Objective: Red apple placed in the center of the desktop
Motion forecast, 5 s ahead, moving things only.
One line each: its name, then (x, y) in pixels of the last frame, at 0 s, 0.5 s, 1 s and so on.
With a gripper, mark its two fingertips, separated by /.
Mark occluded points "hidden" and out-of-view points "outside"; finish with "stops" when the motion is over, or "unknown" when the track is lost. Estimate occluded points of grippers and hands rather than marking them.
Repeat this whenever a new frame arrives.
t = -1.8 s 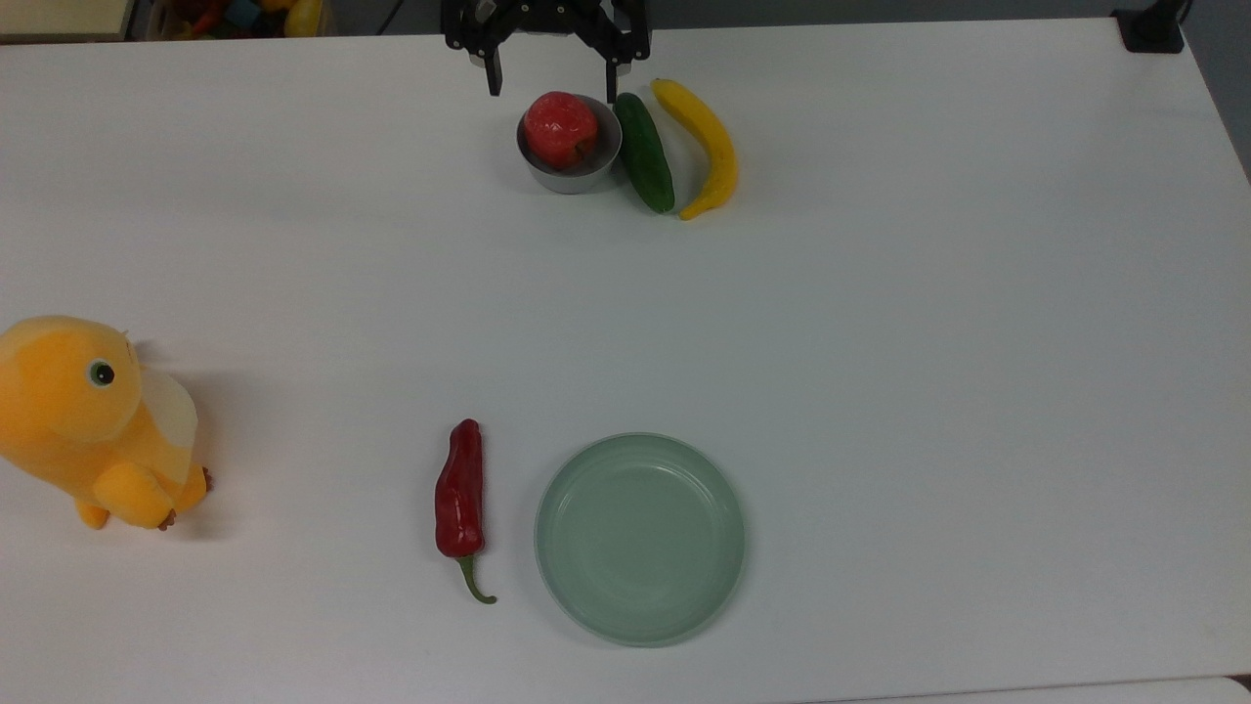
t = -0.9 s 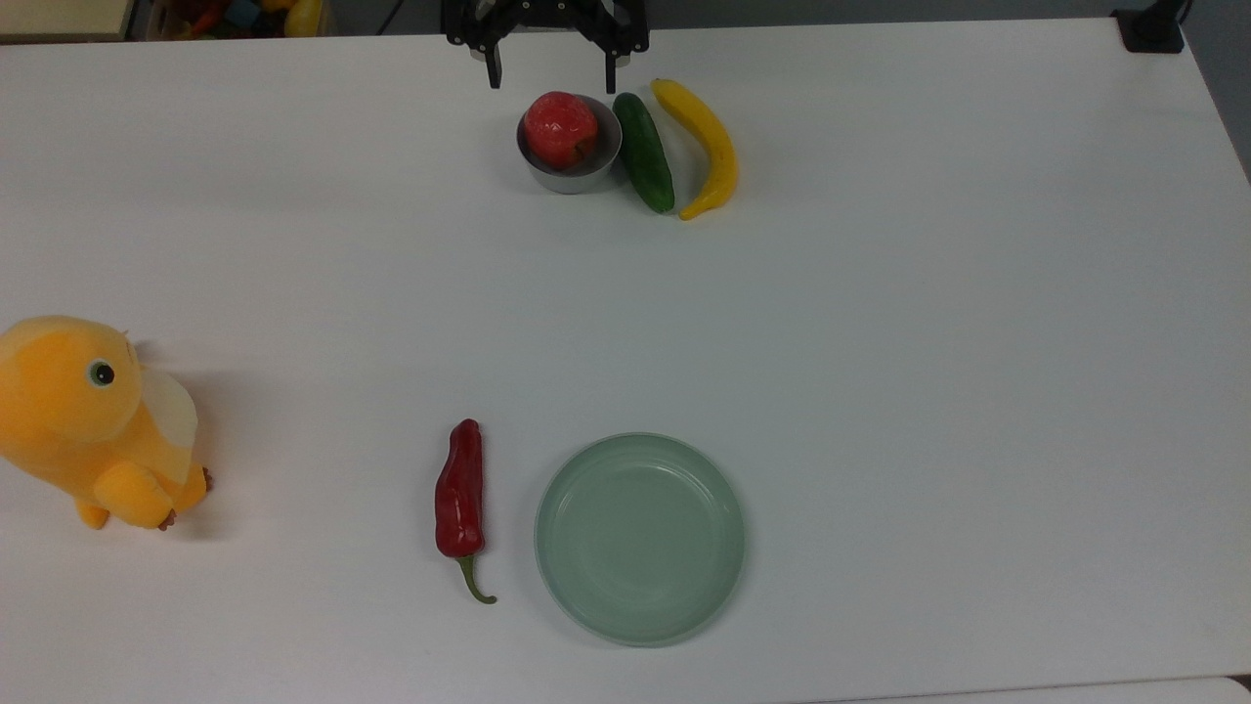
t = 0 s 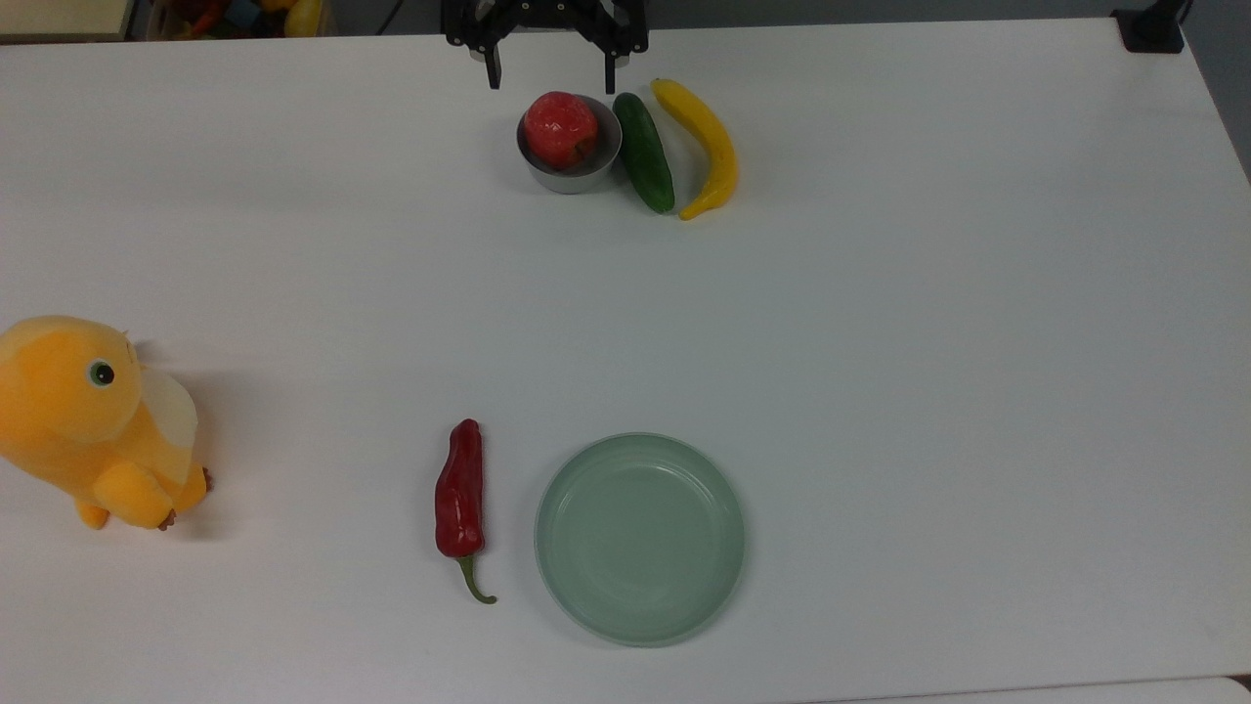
gripper: (500, 85)/(603, 92) (501, 86)/(603, 92) (504, 70)/(602, 77) (502, 52)/(590, 39) (510, 58)/(586, 27) (523, 96)/(593, 62) (531, 123)/(598, 88) (532, 131)/(597, 95) (529, 132)/(588, 100) stops

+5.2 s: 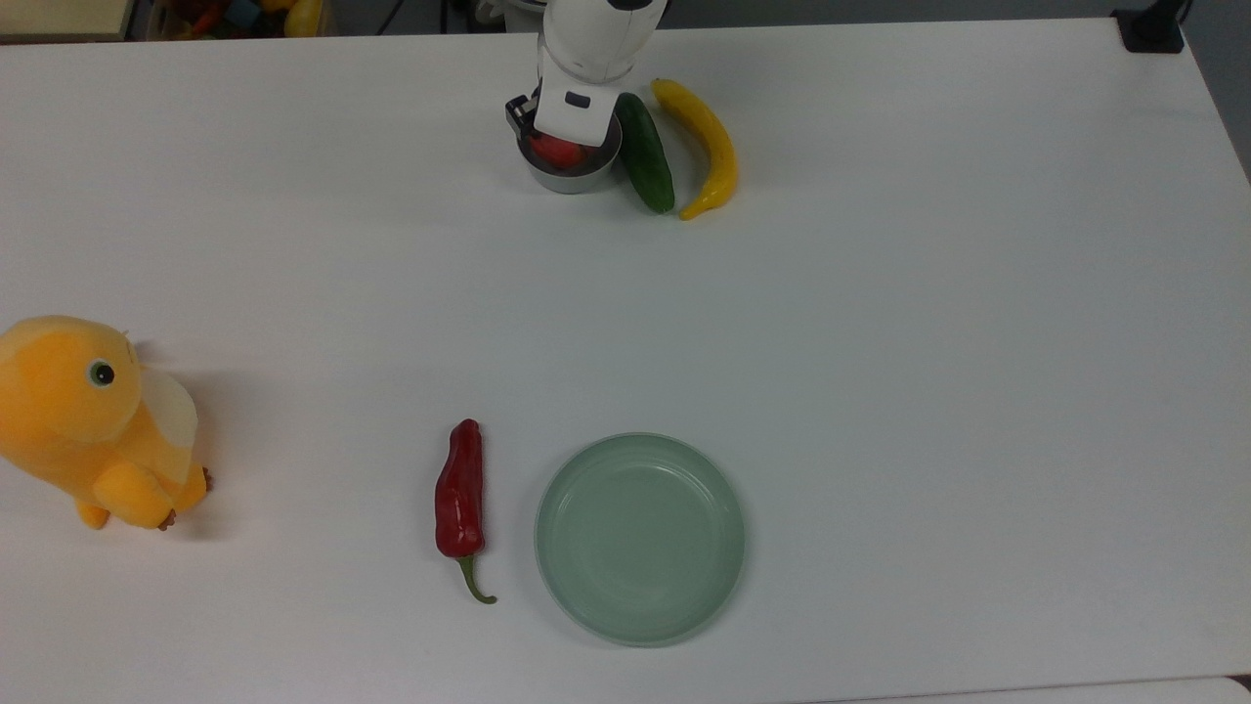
red apple: (561, 129) (563, 112) (565, 110) (559, 188) (565, 257) (561, 266) (546, 287) stops
gripper: (537, 129)/(583, 104) (537, 111)/(583, 85) (534, 107)/(584, 81) (522, 179)/(579, 156) (529, 250)/(587, 232) (526, 258)/(582, 240) (512, 261)/(588, 237) (505, 244)/(589, 226) (461, 150)/(560, 150) (445, 113)/(548, 124) (440, 78)/(543, 91)

